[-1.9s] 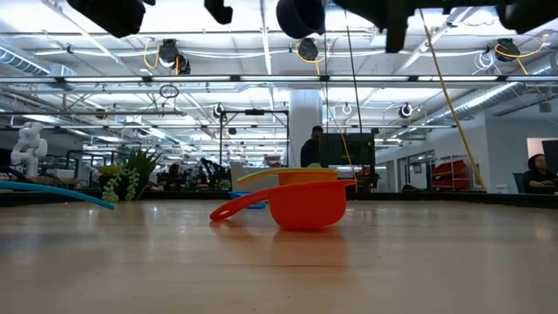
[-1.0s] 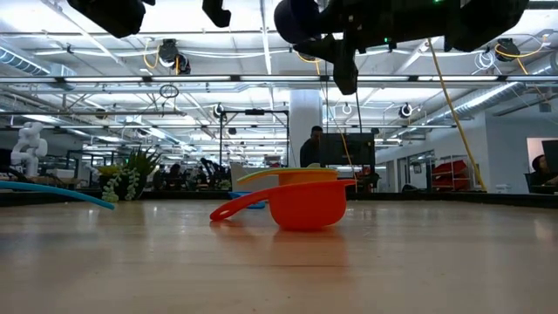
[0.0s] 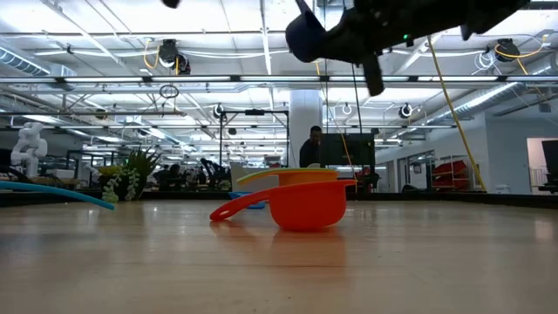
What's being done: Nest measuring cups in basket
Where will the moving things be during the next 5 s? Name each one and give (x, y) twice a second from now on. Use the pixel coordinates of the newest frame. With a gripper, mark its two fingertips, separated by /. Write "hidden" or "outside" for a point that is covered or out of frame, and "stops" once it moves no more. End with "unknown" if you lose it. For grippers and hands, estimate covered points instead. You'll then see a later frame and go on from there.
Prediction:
dark blue measuring cup: (306, 32) (310, 43) (321, 71) (331, 86) (339, 93) (349, 99) (353, 109) (337, 91) (330, 75) (324, 75) (318, 90)
robot's left gripper: outside (225, 20)/(243, 3) (233, 73)/(251, 63) (236, 123)/(263, 122) (242, 135)/(269, 131) (244, 153)/(275, 153) (246, 164)/(274, 171) (250, 179)/(270, 182) (246, 188)/(256, 191) (243, 188)/(253, 193) (239, 189)/(254, 195)
robot's right gripper: (310, 50)/(310, 50) (332, 57)/(332, 57) (346, 82)/(346, 82) (362, 94)/(362, 94) (374, 107)/(374, 107) (377, 104)/(377, 104) (384, 115)/(384, 115) (364, 98)/(364, 98) (360, 88)/(360, 87) (351, 89)/(351, 89) (350, 97)/(349, 97)

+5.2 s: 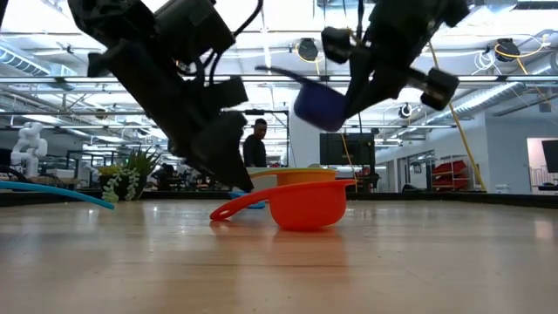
dark blue measuring cup: (315, 100) (303, 120) (296, 132) (296, 140) (296, 148) (296, 155) (296, 163) (296, 171) (296, 179) stops
robot's left gripper: (235, 185)/(249, 189) (198, 138)/(213, 137) (195, 135)/(209, 134) (193, 136)/(207, 136) (193, 136)/(208, 136) (194, 136)/(209, 135) (196, 134)/(211, 133) (212, 124)/(226, 121) (231, 143)/(249, 141) (238, 167)/(260, 170) (248, 173)/(266, 176)
robot's right gripper: (346, 114)/(346, 114) (334, 130)/(334, 130) (328, 141)/(328, 141) (329, 150)/(326, 148) (326, 151)/(322, 150) (326, 152)/(323, 150) (330, 156)/(320, 151) (336, 145)/(325, 140) (365, 132)/(355, 133) (407, 125)/(394, 127) (427, 120)/(413, 123)

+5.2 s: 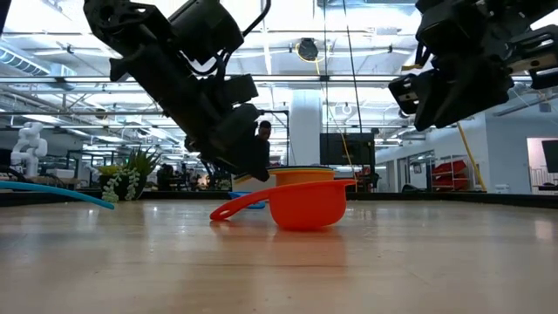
robot's left gripper: (250, 176)/(267, 178) (249, 177)/(266, 179) (251, 177)/(263, 180) (254, 181)/(261, 182) (253, 174)/(265, 173) (253, 151)/(270, 145) (251, 133)/(270, 122) (249, 119)/(267, 102) (238, 107)/(255, 85) (229, 101)/(244, 76) (235, 106)/(252, 86)
robot's right gripper: (435, 121)/(420, 123) (443, 124)/(427, 127) (444, 125)/(428, 128) (444, 126)/(428, 128) (461, 124)/(442, 130) outside/(529, 122) outside outside outside outside outside

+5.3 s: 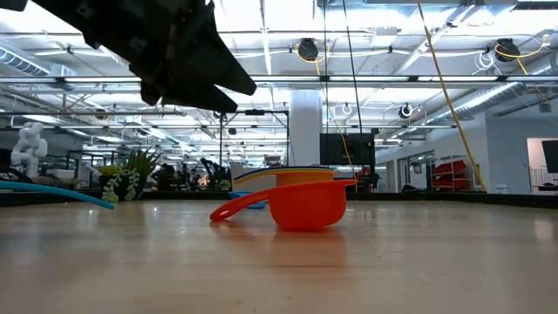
yellow measuring cup: hidden hidden hidden hidden hidden (534, 100) (471, 77) (413, 64) (366, 54) (361, 58) (361, 63)
robot's left gripper: (237, 107)/(254, 89) (238, 106)/(254, 88) (238, 106)/(254, 88) (239, 104)/(256, 85) (262, 62)/(279, 34) (277, 54)/(296, 29) (301, 34)/(319, 5) (324, 63)/(344, 44) (341, 63)/(359, 47) (343, 56)/(352, 47) (348, 42)/(348, 41)
robot's right gripper: outside outside outside outside outside (512, 77)/(512, 77) (420, 29)/(420, 29) (366, 24)/(366, 24) outside (330, 6)/(330, 6) (329, 11)/(329, 11)

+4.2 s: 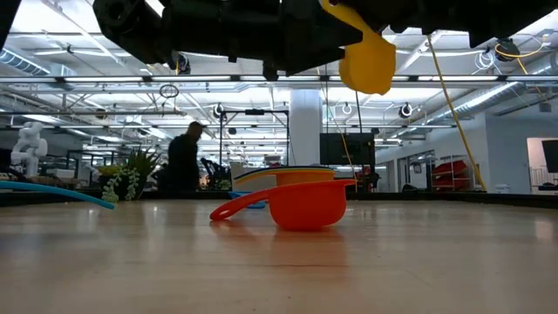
robot's left gripper: (343, 52)/(359, 36) (342, 48)/(349, 41) (348, 40)/(349, 39) (341, 25)/(341, 24) outside outside outside outside outside outside outside
robot's right gripper: outside (329, 10)/(329, 10) (331, 8)/(330, 10) (381, 2)/(376, 9) outside outside outside outside outside outside outside

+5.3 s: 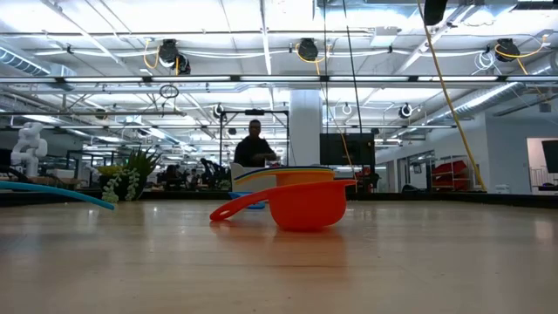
yellow measuring cup: hidden hidden hidden hidden (303, 0) (303, 0) (276, 7) (249, 35) (253, 74) (264, 91) (272, 105)
robot's left gripper: outside outside outside outside outside outside outside (207, 18)/(207, 19) (222, 27)/(222, 28) (233, 63)/(233, 64) (235, 76)/(235, 76)
robot's right gripper: outside outside outside outside outside outside outside (348, 18)/(354, 19) outside/(370, 3) (371, 23)/(372, 26) (363, 39)/(363, 39)

